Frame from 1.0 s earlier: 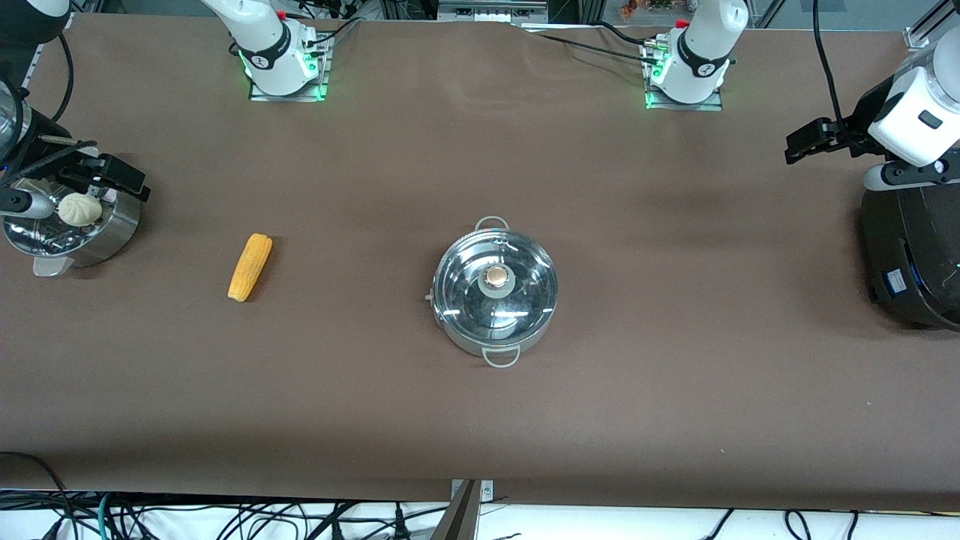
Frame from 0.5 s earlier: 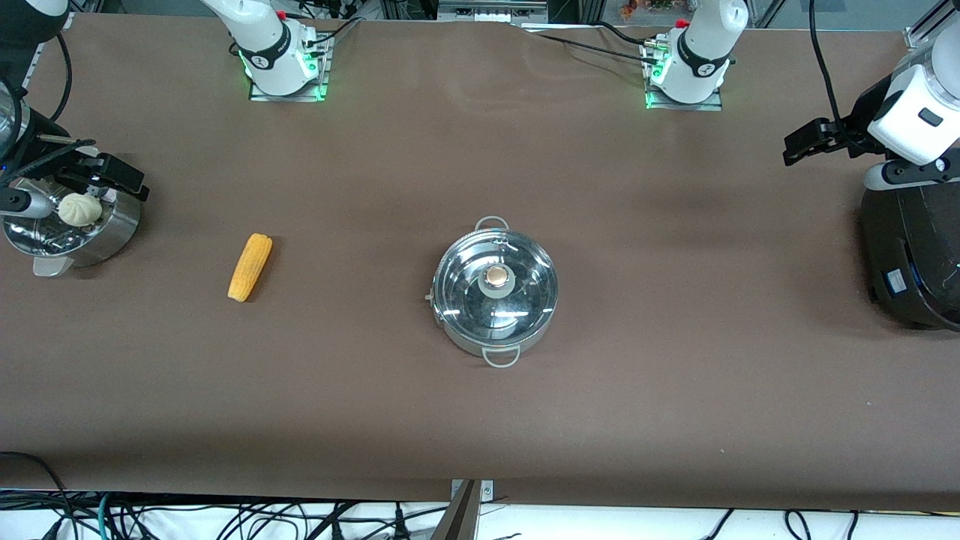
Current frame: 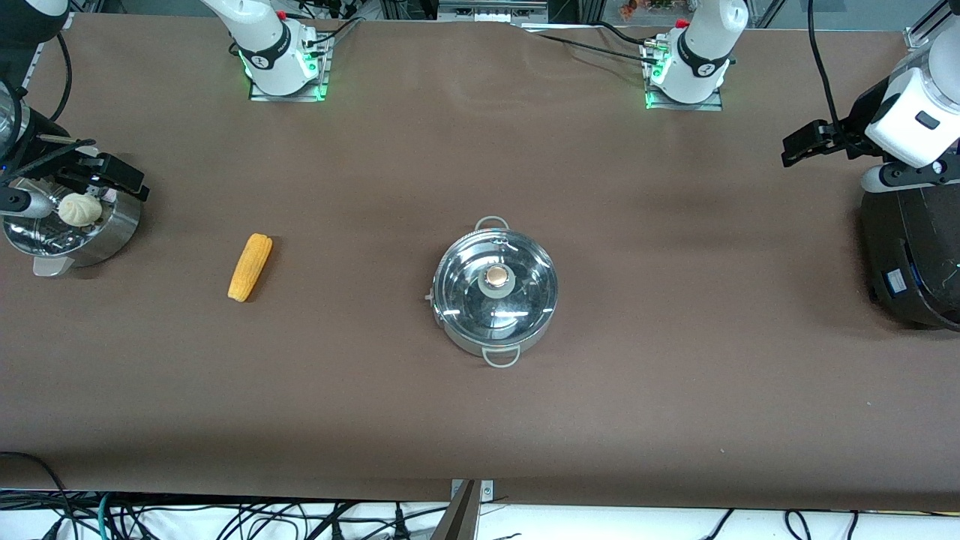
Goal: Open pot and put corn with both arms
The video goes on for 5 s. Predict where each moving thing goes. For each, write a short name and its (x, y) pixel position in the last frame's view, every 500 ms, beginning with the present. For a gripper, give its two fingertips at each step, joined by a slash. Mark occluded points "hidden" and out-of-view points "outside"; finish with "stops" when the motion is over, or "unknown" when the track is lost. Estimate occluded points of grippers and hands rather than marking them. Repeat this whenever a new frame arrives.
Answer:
yellow corn cob: (249, 267) (249, 267) (249, 267) (249, 267) (249, 267) (249, 267) (247, 269) (245, 271) (235, 269) (251, 263) (318, 253)
glass pot lid with knob: (495, 285) (495, 285) (495, 285) (495, 285) (495, 285) (495, 285) (495, 285) (495, 285) (495, 285) (495, 285) (531, 280)
robot's left gripper: (785, 160)/(845, 153) (780, 160)/(840, 154) (778, 164)/(838, 157) (772, 178)/(831, 172) (670, 219)/(723, 207) (544, 265)/(589, 247) (483, 283)/(526, 264) (473, 286)/(515, 269) (477, 287)/(513, 272) (483, 283)/(505, 274) (503, 281)/(527, 270)
robot's right gripper: (88, 190)/(144, 196) (88, 189)/(144, 196) (95, 182)/(150, 189) (127, 202)/(177, 211) (192, 237)/(229, 256) (229, 251)/(261, 269) (244, 260)/(266, 272) (244, 268)/(256, 274) (223, 266)/(236, 271) (249, 260)/(265, 265) (315, 245)/(331, 248)

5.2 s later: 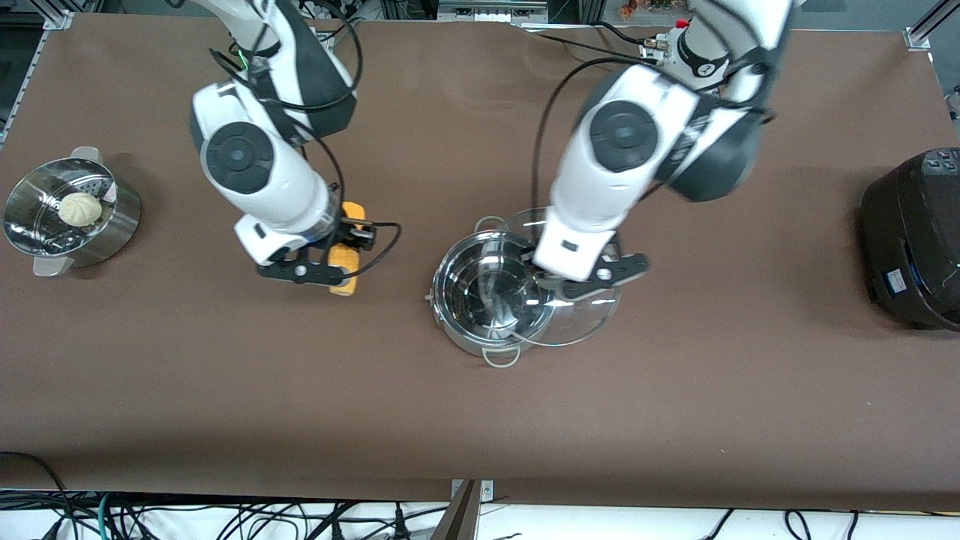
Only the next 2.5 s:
yellow corn cob: (346, 249) (440, 254) (486, 276) (501, 294) (515, 300) (519, 300)
glass pot lid with knob: (550, 278) (711, 249) (706, 257) (696, 257) stops
robot's left gripper: (542, 272)/(567, 263) (706, 245)/(732, 244) (705, 253)/(727, 254) (693, 251)/(714, 252) (690, 250)/(712, 251) (730, 231)/(774, 233)
robot's right gripper: (344, 246)/(360, 248) (436, 252)/(450, 253) (487, 275)/(501, 276) (479, 289)/(509, 290) (427, 275)/(472, 275) (239, 266)/(293, 268)

